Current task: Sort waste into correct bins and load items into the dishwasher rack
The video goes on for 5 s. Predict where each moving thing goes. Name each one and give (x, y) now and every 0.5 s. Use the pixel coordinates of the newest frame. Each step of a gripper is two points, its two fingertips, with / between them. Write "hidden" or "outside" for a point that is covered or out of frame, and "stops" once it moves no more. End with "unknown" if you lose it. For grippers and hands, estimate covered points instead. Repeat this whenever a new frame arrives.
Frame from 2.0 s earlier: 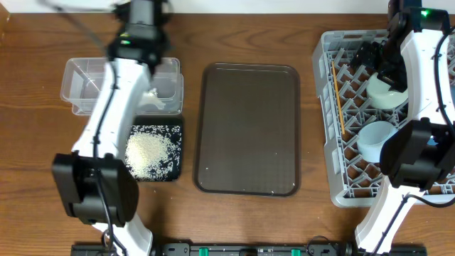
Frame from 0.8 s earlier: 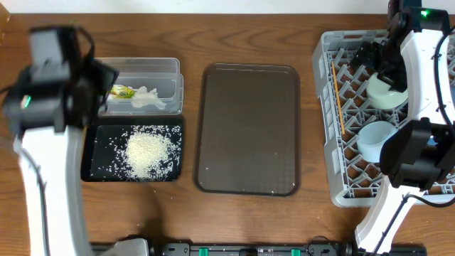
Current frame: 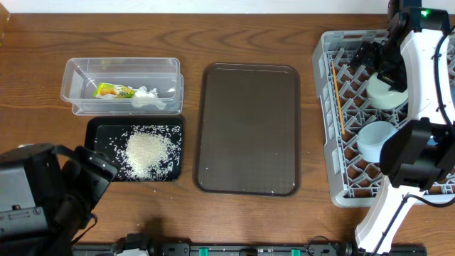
robot's left gripper: (78, 192)/(103, 156) (105, 157)/(140, 143) (123, 149)/(153, 142) stops

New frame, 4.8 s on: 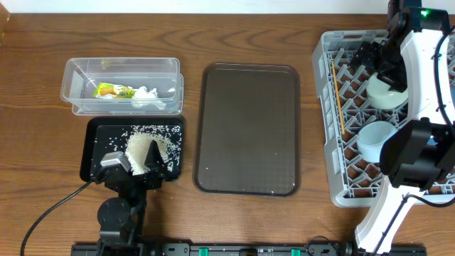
robot's right gripper: (357, 70)/(389, 87) (357, 70)/(389, 87) (357, 70)/(389, 87) (357, 70)/(389, 87) (357, 70)/(389, 87) (359, 67)/(392, 85) (417, 41)/outside (409, 69)/(449, 94) (361, 123)/(396, 133) (355, 136)/(387, 145) (351, 136)/(382, 145)

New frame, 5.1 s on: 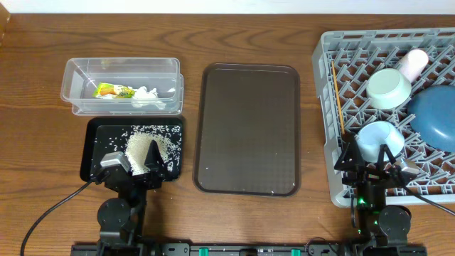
robot's right gripper: (351, 136)/(382, 145) (345, 141)/(379, 148) (342, 142)/(381, 146) stops

